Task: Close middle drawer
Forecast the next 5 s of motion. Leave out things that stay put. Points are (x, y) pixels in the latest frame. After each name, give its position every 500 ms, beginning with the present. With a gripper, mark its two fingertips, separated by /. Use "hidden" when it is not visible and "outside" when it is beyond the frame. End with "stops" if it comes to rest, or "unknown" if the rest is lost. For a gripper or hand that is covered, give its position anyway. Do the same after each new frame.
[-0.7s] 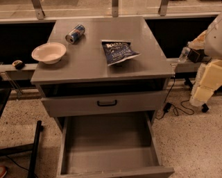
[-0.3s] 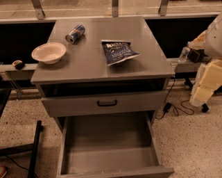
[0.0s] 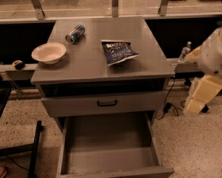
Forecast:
robot gripper: (185, 58)/(187, 114) (168, 89)/(168, 147) (158, 107)/(157, 163) (156, 118)/(151, 169) (157, 124)/(151, 173) (154, 129)/(149, 176) (149, 139)/(144, 177) (142, 155)/(139, 177) (139, 169)/(138, 177) (139, 177)/(138, 177) (138, 177)/(138, 177)

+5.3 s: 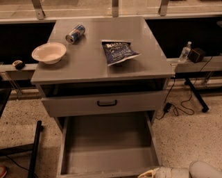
grey drawer with black handle: (110, 147) (109, 146) (109, 145) (109, 144) (109, 143) (109, 140) (108, 136) (108, 131) (107, 127) (107, 124) (106, 123)
robot gripper: (137, 177)/(137, 177) (135, 177)/(135, 177) (133, 176)/(133, 177) (132, 175)/(132, 177) (130, 171)/(130, 172) (128, 163)/(128, 165) (129, 153)/(129, 155) (131, 143)/(131, 145) (134, 135)/(134, 137) (135, 130)/(135, 132) (135, 130)/(135, 132)

